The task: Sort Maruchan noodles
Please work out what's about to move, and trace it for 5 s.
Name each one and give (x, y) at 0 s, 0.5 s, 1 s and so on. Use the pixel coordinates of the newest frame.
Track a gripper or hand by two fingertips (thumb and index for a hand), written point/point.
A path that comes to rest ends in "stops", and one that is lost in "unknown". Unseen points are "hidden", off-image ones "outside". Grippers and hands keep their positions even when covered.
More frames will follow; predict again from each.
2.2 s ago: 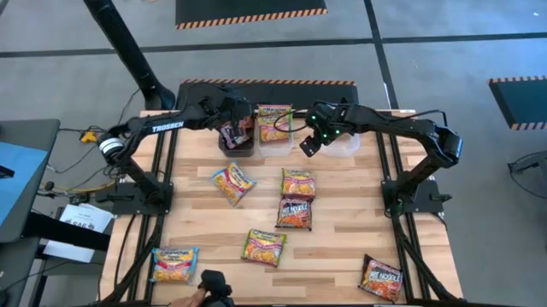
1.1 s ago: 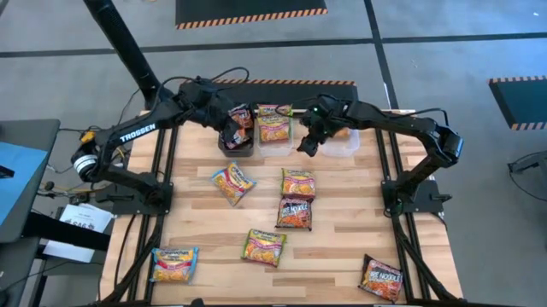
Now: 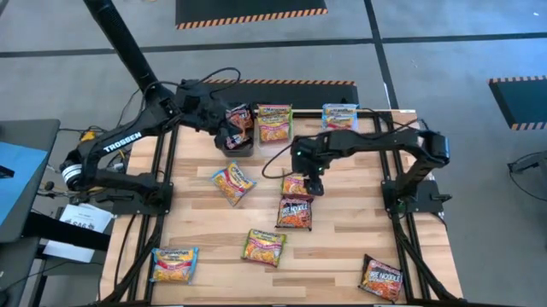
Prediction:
green and yellow Maruchan packet: (298, 183) (297, 183) (296, 182) (299, 179) (287, 156) (274, 128) (271, 120) (271, 123) (271, 126) stops
robot's left gripper: (242, 130)/(242, 130) (240, 132)/(240, 132) (240, 133)/(240, 133) (240, 133)/(240, 133) (238, 132)/(238, 132) (241, 125)/(241, 125) (241, 119)/(241, 119) stops
robot's right gripper: (303, 188)/(303, 177) (301, 190)/(302, 179) (301, 192)/(302, 188) (305, 185)/(305, 185) (296, 168)/(296, 167) (277, 130)/(277, 130) (279, 119)/(279, 119) (280, 124)/(280, 124) (277, 129)/(277, 125) (279, 132)/(280, 127) (273, 146)/(274, 142)

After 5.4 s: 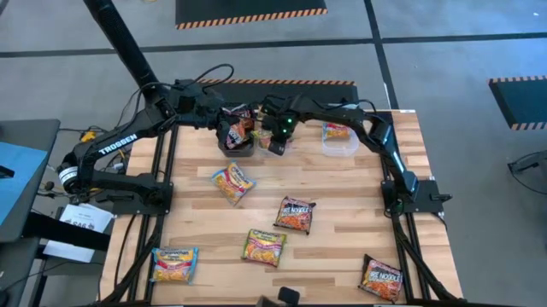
robot's left gripper: (239, 119)/(239, 119) (239, 120)/(239, 120) (237, 120)/(237, 120) (223, 126)/(223, 126) (219, 125)/(220, 125) (218, 113)/(222, 115) (216, 119)/(221, 121) (216, 121)/(220, 122) (219, 127)/(224, 128) (221, 131)/(225, 131) (225, 132)/(225, 132)
robot's right gripper: (273, 147)/(275, 142) (271, 140)/(274, 136) (271, 141)/(273, 138) (257, 134)/(259, 129) stops

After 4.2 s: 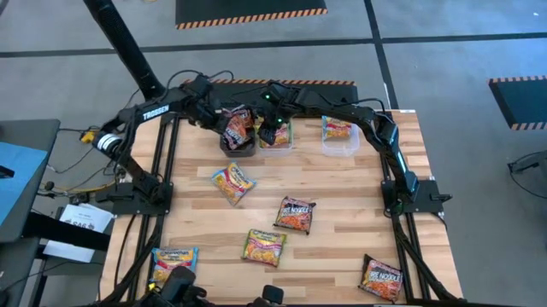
black Fire Noodle packet: (235, 132) (237, 132) (235, 131) (232, 128) (232, 122) (235, 118) (235, 119) (236, 121) (233, 123) (229, 125) (229, 126)
black Fire Noodle packet: (240, 120) (242, 120) (241, 121) (239, 122) (237, 122) (237, 121) (237, 121) (237, 121) (233, 121) (228, 120) (228, 120)
black plastic container: (238, 137) (240, 138) (238, 139) (234, 139) (231, 138) (231, 137) (231, 137) (231, 137) (228, 137) stops
hand on the left: outside outside outside outside outside outside (173, 300)/(179, 290) (183, 299)/(190, 288) stops
robot's left gripper: (221, 130)/(226, 131) (223, 131)/(226, 132) (226, 130)/(226, 130) (221, 126)/(221, 126) (224, 108)/(224, 108) (222, 101)/(222, 101) (224, 106)/(224, 106) (231, 111)/(231, 111) stops

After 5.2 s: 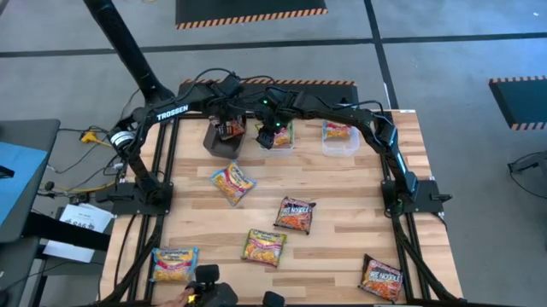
robot's left gripper: (230, 115)/(230, 115) (228, 116)/(229, 121) (228, 112)/(229, 117) (225, 109)/(227, 113) (211, 135)/(214, 138) (196, 132)/(201, 135) (200, 135)/(204, 136) (207, 133)/(211, 134) (200, 121)/(204, 123) (199, 99)/(203, 100) (193, 96)/(197, 97)
robot's right gripper: (256, 141)/(259, 134) (256, 141)/(259, 134) (254, 139)/(257, 133) (245, 130)/(247, 123) (249, 133)/(251, 126) (249, 133)/(252, 127) (249, 133)/(252, 127) (249, 133)/(252, 127) (241, 124)/(244, 117) (234, 98)/(237, 90) (232, 70)/(236, 62)

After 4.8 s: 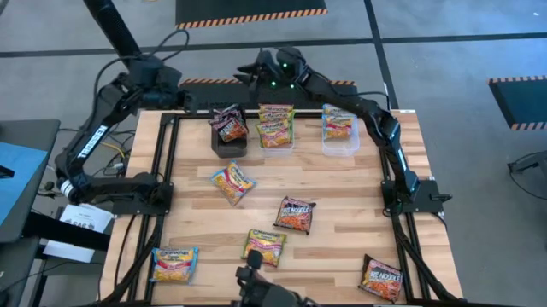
robot's right gripper: (234, 77)/(237, 70) (230, 76)/(234, 69) (230, 106)/(234, 100) (230, 119)/(233, 112) (231, 116)/(235, 109) (234, 123)/(238, 116) (233, 121)/(237, 115) (235, 119)/(236, 118) (233, 122)/(233, 122) (238, 127)/(238, 127) (232, 123)/(232, 123)

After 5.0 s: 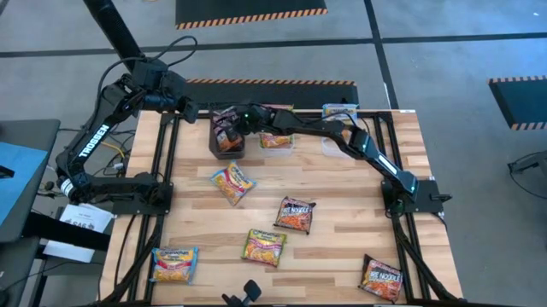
black Fire Noodle packet: (227, 134) (224, 119) (225, 122) (226, 125) (227, 127) stops
robot's left gripper: (193, 101)/(197, 104) (193, 101)/(197, 104) (193, 101)/(197, 104) (193, 101)/(197, 104) (195, 109)/(198, 112) (214, 112)/(217, 114) (225, 117)/(228, 119) (235, 125)/(238, 128) (238, 125)/(241, 128) (233, 137)/(236, 139) (230, 139)/(233, 142)
robot's right gripper: (232, 123)/(232, 123) (226, 106)/(226, 106) (226, 112)/(228, 111) (227, 113)/(232, 112) (228, 102)/(234, 100) (255, 63)/(261, 59) (268, 71)/(274, 66) (274, 71)/(280, 66) stops

